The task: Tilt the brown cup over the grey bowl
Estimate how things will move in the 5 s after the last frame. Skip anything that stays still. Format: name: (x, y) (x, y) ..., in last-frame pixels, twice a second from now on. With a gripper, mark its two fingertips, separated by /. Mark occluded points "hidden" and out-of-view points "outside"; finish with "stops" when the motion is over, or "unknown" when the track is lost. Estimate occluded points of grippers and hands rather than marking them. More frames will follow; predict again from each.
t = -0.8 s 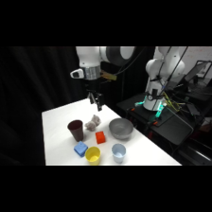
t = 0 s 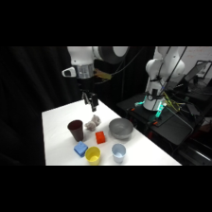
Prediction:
brown cup: (76, 130) (76, 130) (76, 130) (76, 130) (76, 129) (76, 118) (76, 108) (86, 100) (105, 102) (116, 110) (115, 114)
gripper: (87, 103)/(94, 111) (75, 108)/(81, 116) (71, 120)/(76, 129) (73, 124)/(77, 134) (78, 130)/(80, 136) (76, 129)/(76, 129) (73, 111)/(73, 111) (86, 98)/(86, 98) (108, 97)/(108, 97) (119, 107)/(119, 107) (116, 107)/(116, 107)

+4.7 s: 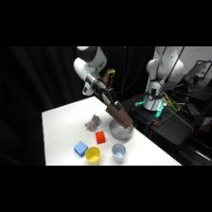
brown cup: (120, 115) (111, 113) (102, 112) (89, 109) (74, 106) (62, 105) (62, 112) (62, 119) (63, 125) (66, 129) (68, 132)
gripper: (120, 109)/(120, 109) (112, 106)/(111, 105) (104, 110)/(104, 110) (88, 102)/(88, 102) (73, 107)/(73, 107) (58, 103)/(58, 103) (56, 110)/(56, 111) (59, 121)/(59, 121) (61, 128)/(61, 128) (63, 131)/(63, 132) (62, 120)/(57, 130)

